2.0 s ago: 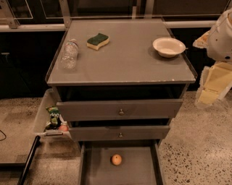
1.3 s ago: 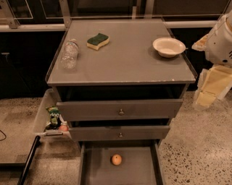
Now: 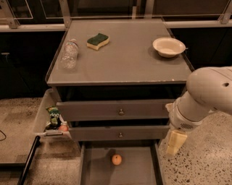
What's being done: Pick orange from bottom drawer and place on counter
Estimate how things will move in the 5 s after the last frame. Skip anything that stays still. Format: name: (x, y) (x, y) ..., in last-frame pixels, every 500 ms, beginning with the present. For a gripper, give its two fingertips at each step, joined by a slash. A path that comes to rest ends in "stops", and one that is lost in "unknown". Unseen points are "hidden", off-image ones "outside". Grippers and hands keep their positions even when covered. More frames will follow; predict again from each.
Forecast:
white gripper with yellow fingers: (166, 106)/(170, 156) (163, 109)/(167, 158) (155, 120)/(156, 165) (147, 131)/(147, 172) (141, 137)/(144, 176) (142, 138)/(144, 177) (141, 139)/(142, 176) (138, 142)/(137, 176) (135, 144)/(135, 176) (133, 145)/(133, 176) (133, 146)/(132, 177)

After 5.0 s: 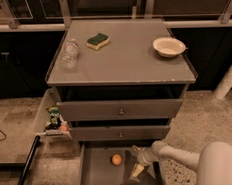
orange: (116, 160) (116, 160) (116, 160) (116, 160) (116, 160) (116, 160) (116, 160) (118, 160) (123, 159) (129, 157) (136, 152)
white gripper with yellow fingers: (133, 146)/(132, 177) (130, 146)/(128, 176) (125, 146)/(124, 176) (121, 146)/(120, 176) (117, 146)/(118, 176) (114, 151)/(115, 171) (114, 154)/(114, 167) (115, 154)/(116, 167) (120, 153)/(120, 166) (127, 151)/(126, 164) (134, 146)/(133, 160)

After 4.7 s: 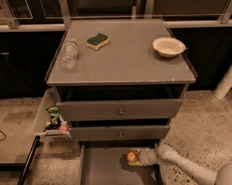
orange: (132, 156) (138, 150) (145, 145) (152, 141) (151, 143) (149, 138) (148, 131) (147, 121) (148, 112) (148, 108) (147, 98)
white gripper with yellow fingers: (129, 150)/(128, 163) (136, 144)/(135, 158) (143, 137)/(142, 152) (150, 133)/(149, 149) (149, 135)/(148, 151) (146, 130)/(145, 146) (144, 123)/(143, 140) (143, 112)/(142, 130) (143, 103)/(143, 121) (143, 99)/(143, 117) (142, 88)/(141, 107)

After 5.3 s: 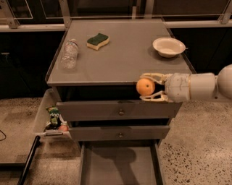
orange: (146, 87) (139, 74) (133, 60) (125, 49) (115, 40) (110, 37) (115, 44) (119, 47) (123, 49) (125, 53) (126, 55)
white gripper with yellow fingers: (141, 77)/(140, 97) (133, 63)/(134, 84) (126, 49)/(128, 72) (118, 37)/(120, 60) (109, 29)/(110, 51) (106, 27)/(104, 47) (112, 34)/(108, 53) (117, 37)/(112, 55) (121, 39)/(115, 57) (124, 44)/(118, 60) (124, 47)/(119, 61)

